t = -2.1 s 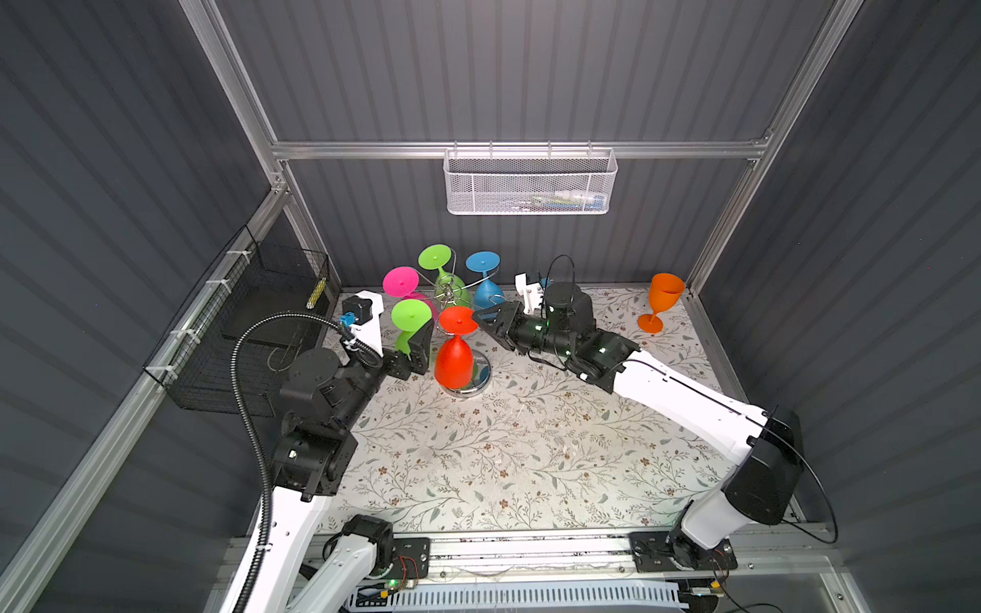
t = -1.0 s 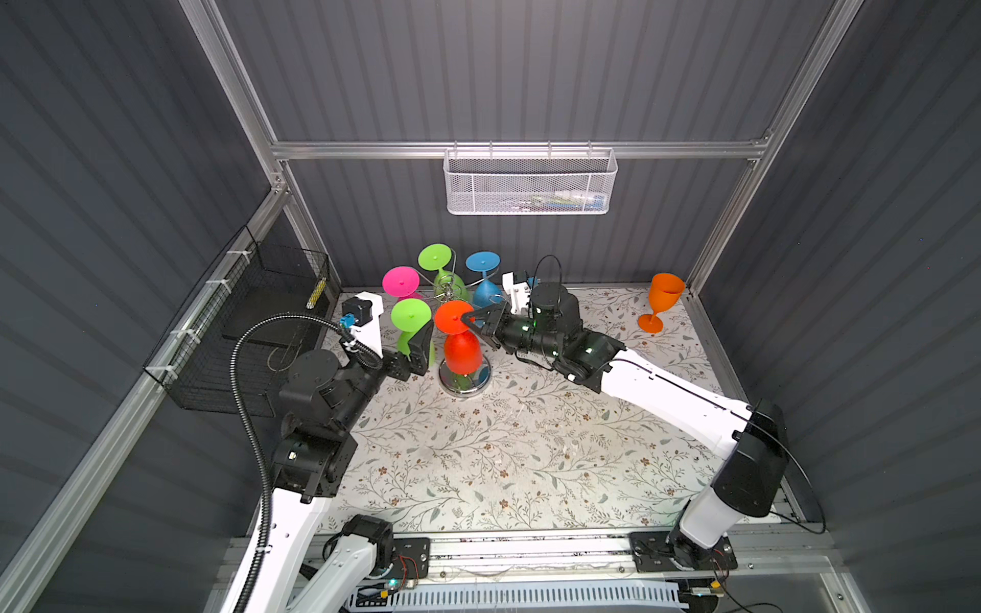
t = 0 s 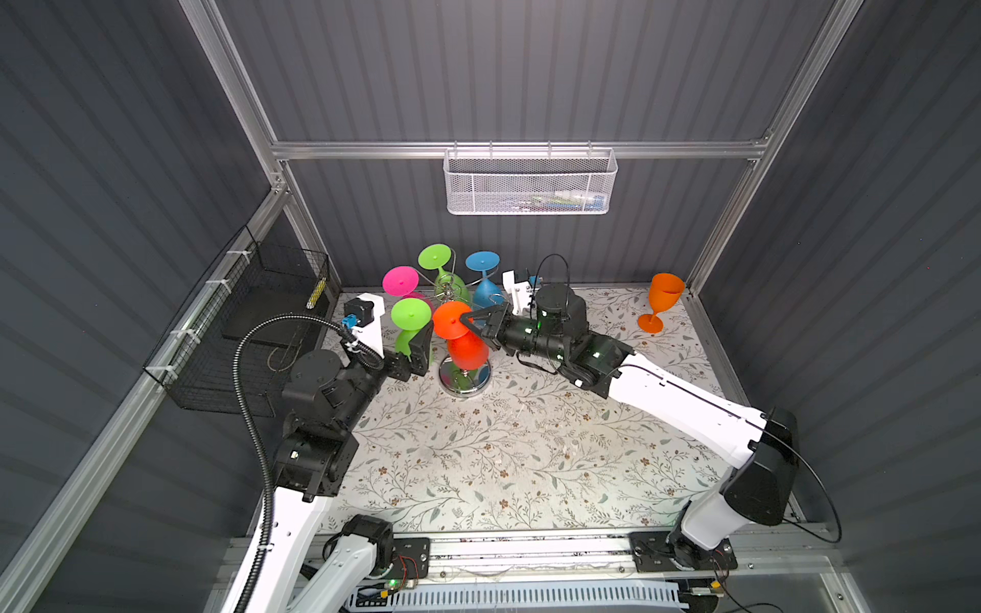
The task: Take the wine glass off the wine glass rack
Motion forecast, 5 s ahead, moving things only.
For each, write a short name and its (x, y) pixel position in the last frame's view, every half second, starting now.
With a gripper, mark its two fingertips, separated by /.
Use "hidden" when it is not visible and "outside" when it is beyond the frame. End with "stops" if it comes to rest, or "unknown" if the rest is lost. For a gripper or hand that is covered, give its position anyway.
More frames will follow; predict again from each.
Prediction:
red wine glass: (461, 337) (453, 336) (446, 333) (447, 331) (451, 330) (455, 326) (461, 326) (468, 325) (477, 324) (486, 322) (515, 329)
robot's right gripper: (461, 318)/(461, 319) (454, 315)/(454, 316) (445, 315)/(446, 316) (450, 307)/(450, 308) (458, 306)/(458, 307) (463, 300)/(464, 301) (465, 298)/(466, 299) (471, 298)/(472, 299) (476, 292)/(477, 293) (483, 293)/(484, 295) (509, 293)/(510, 294)

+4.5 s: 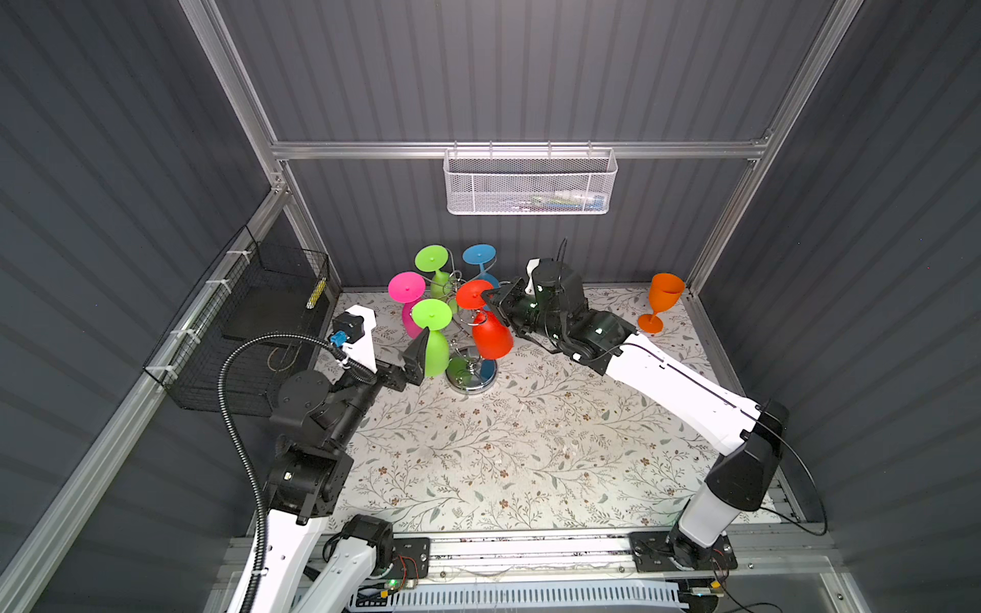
red wine glass: (486, 322) (515, 329) (544, 337) (553, 348) (532, 364) (512, 380) (498, 389) (489, 390) (486, 386) stops
robot's left gripper: (378, 314)/(428, 329) (378, 314)/(428, 329) (383, 313)/(432, 328) (368, 315)/(415, 318) (362, 399)/(395, 375) (395, 444)/(411, 414) (417, 441)/(424, 417) (437, 438)/(444, 416) (450, 434)/(456, 416) (457, 434)/(463, 417) (461, 426)/(462, 420)
robot's right gripper: (483, 293)/(484, 295) (509, 293)/(510, 294) (546, 314)/(547, 315) (545, 371)/(546, 370) (518, 415)/(519, 413) (498, 431)/(498, 429) (488, 441)/(488, 439) (479, 437)/(479, 436) (477, 435)/(477, 433) stops

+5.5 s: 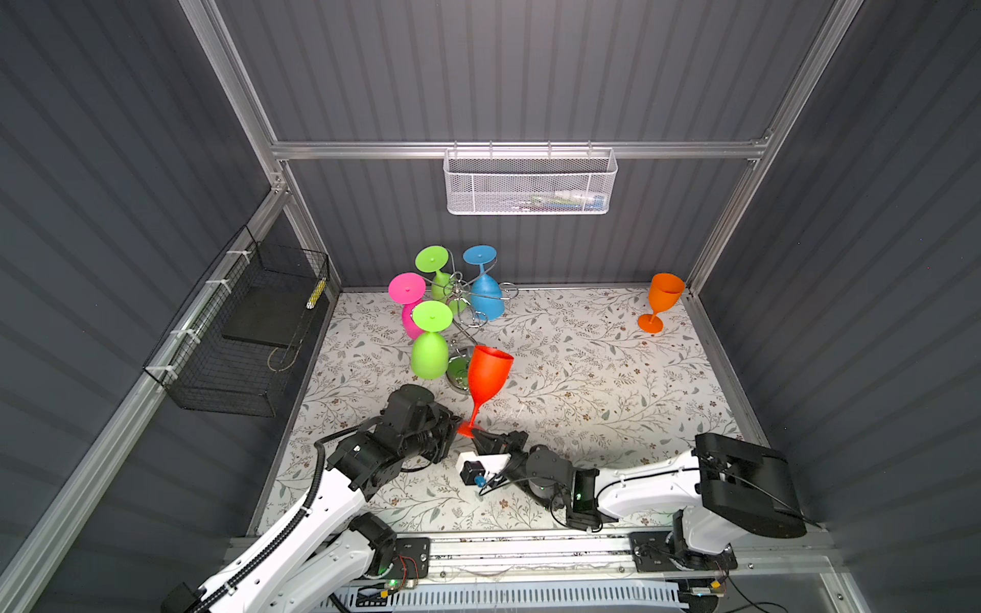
red wine glass: (486, 382) (491, 396) (492, 411) (496, 411) (501, 408) (504, 404) (504, 398) (501, 392) (556, 369) (609, 314) (612, 285)
robot's left gripper: (461, 421)/(461, 420) (457, 423)/(457, 422) (452, 434)/(453, 433) (456, 430)/(457, 429) (468, 422)/(468, 421) (477, 414)/(478, 413) (482, 409)/(483, 408) (480, 405)/(480, 404) (472, 413)/(481, 393) (451, 407)/(471, 394) (438, 406)/(469, 397)
robot's right gripper: (471, 432)/(472, 430) (482, 445)/(491, 422) (522, 420)/(536, 396) (527, 379)/(540, 369) (515, 393)/(528, 389) (504, 391)/(515, 388) (503, 386)/(507, 385) (497, 385)/(498, 385) (545, 365)/(546, 365) (600, 303)/(601, 303) (598, 271)/(599, 271)

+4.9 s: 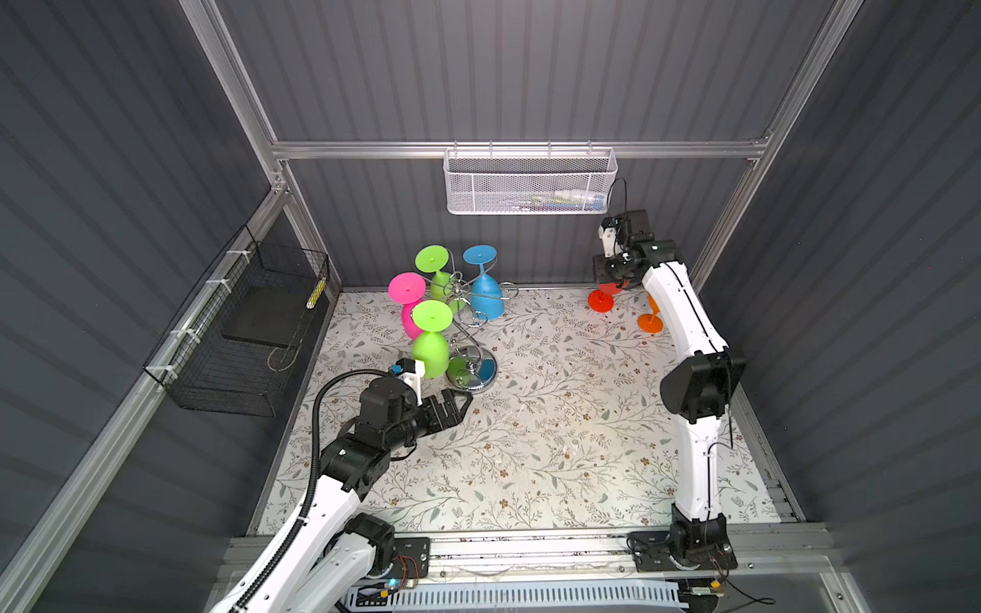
red wine glass: (612, 282) (616, 296) (622, 308) stops
robot's left gripper: (441, 407)/(471, 397) (433, 413)/(467, 407) (432, 413)/(466, 412) (432, 415)/(466, 415) (432, 415)/(466, 415) (431, 415)/(465, 415) (423, 414)/(458, 413) (415, 416)/(451, 410) (404, 403)/(441, 391) (387, 385)/(428, 369) (388, 340)/(429, 321)
robot's right gripper: (598, 273)/(599, 272) (602, 288)/(603, 288) (608, 299)/(609, 299) (606, 298)/(607, 298) (612, 295)/(612, 295) (608, 296)/(615, 294) (607, 292)/(628, 288) (603, 290)/(631, 288) (584, 291)/(612, 292) (550, 288)/(573, 289) (547, 289)/(570, 289)

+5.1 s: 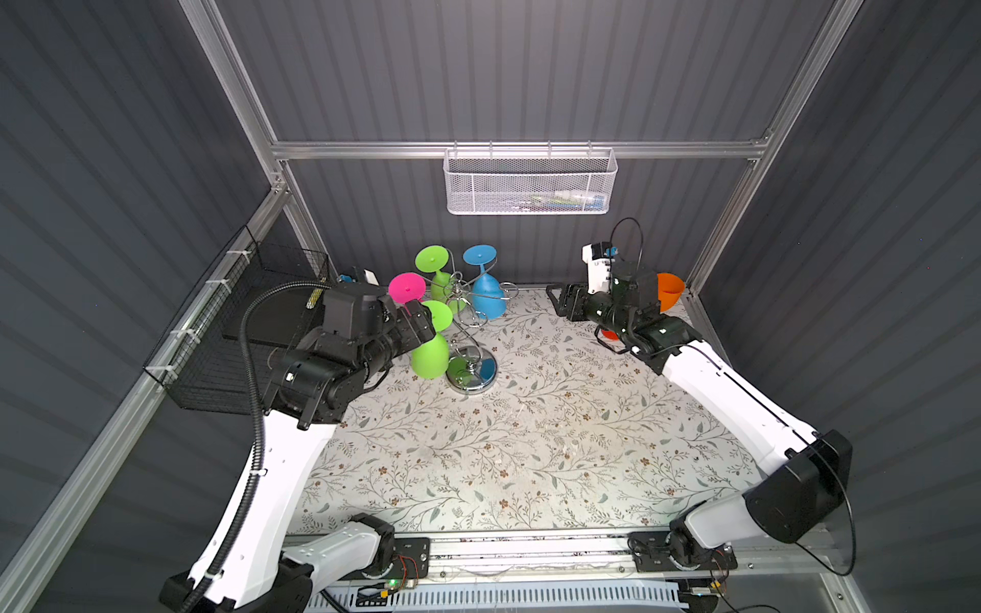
robot's left gripper: (390, 331)/(429, 312) (374, 313)/(409, 291) (372, 317)/(396, 293) (378, 307)/(392, 287) (388, 301)/(398, 283) (394, 292)/(399, 281) (397, 289)/(399, 285) (397, 287)/(398, 286) (394, 284)/(395, 283) (391, 280)/(391, 280) (388, 275)/(388, 275)
robot's right gripper: (546, 289)/(569, 289) (546, 290)/(568, 289) (539, 292)/(561, 291) (518, 286)/(538, 286) stops

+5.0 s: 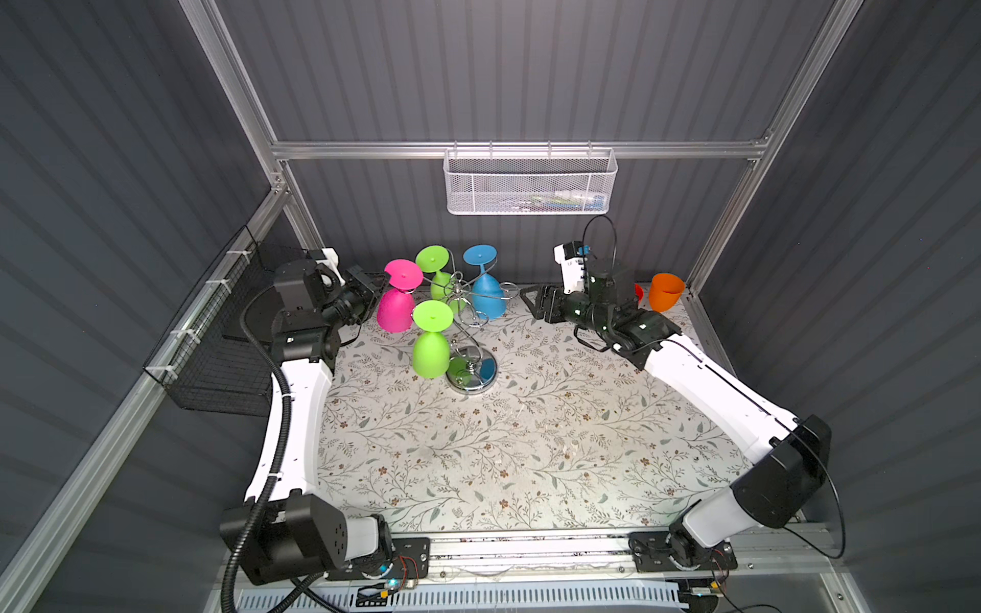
pink wine glass: (398, 299) (402, 296) (421, 292) (422, 302) (414, 309) (401, 314) (393, 307) (382, 293) (380, 264) (394, 231) (466, 220)
robot's left gripper: (388, 275)/(388, 275) (393, 272)/(393, 272) (411, 267)/(412, 267) (413, 280)/(413, 280) (406, 290)/(406, 289) (393, 292)/(394, 291) (383, 289)/(384, 289) (372, 274)/(372, 273) (363, 245)/(364, 245) (373, 211)/(373, 210) (447, 203)/(447, 202)
robot's right gripper: (520, 293)/(541, 292) (520, 293)/(541, 292) (520, 293)/(541, 292) (517, 296)/(538, 294) (517, 295)/(538, 293) (518, 295)/(540, 292) (518, 296)/(539, 293) (517, 297)/(538, 294) (521, 298)/(543, 295) (536, 302)/(558, 300) (580, 305)/(601, 311)

